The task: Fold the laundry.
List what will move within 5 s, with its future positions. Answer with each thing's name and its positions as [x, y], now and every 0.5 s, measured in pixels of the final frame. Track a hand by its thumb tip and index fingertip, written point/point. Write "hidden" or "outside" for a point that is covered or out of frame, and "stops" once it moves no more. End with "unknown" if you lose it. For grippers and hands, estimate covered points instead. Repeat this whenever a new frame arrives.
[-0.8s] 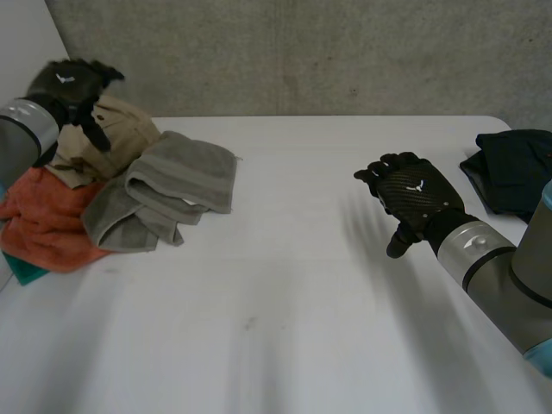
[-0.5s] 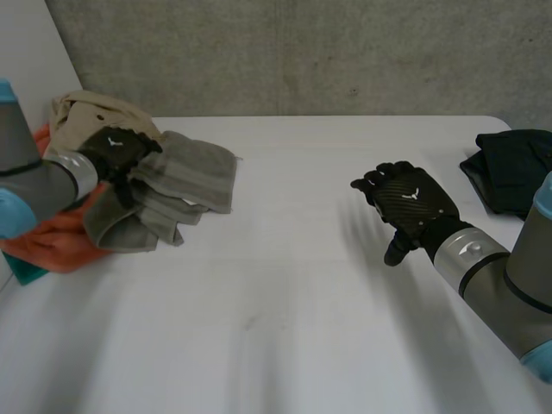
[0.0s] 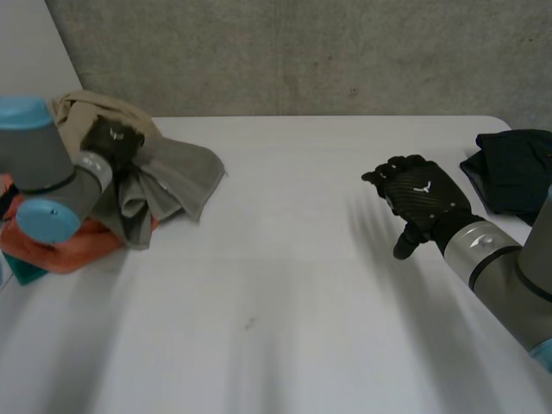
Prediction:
gray towel: [155, 185] [281, 272] [273, 272] [266, 273] [280, 211] [287, 216] [285, 220] [285, 219] [278, 212] [289, 198] [281, 91]
left black-gloved robot hand: [126, 179]/[141, 154] [257, 263]/[285, 226] [225, 280]/[246, 245] [193, 297]/[207, 263] [150, 181]/[164, 154] [155, 190]/[171, 142] [140, 209]/[162, 145] [139, 220]/[164, 160] [135, 218]/[159, 158] [147, 216]/[160, 179] outside
right black-gloved robot hand: [399, 254]/[363, 177] [453, 216]/[427, 137] [386, 248]/[362, 194] [318, 279]/[297, 250] [421, 167]/[404, 147] [430, 173]/[411, 128] [404, 241]/[382, 183] [386, 272]/[367, 221] [392, 232]/[379, 209] [392, 141]/[380, 116] outside

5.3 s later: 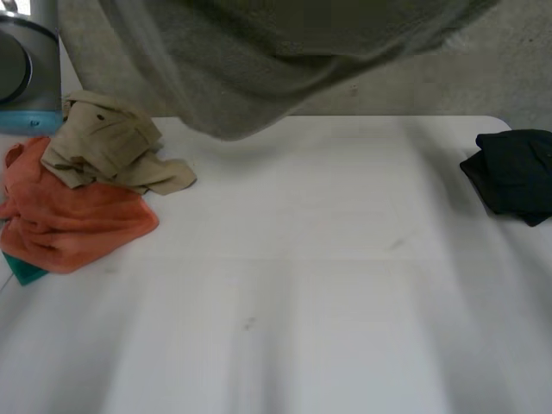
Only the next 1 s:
gray towel: [276, 26] [306, 204] [312, 257]
left black-gloved robot hand: outside [148, 248]/[166, 217] [150, 274]/[168, 246]
right black-gloved robot hand: outside [466, 233]/[456, 213] [496, 271]/[484, 252]

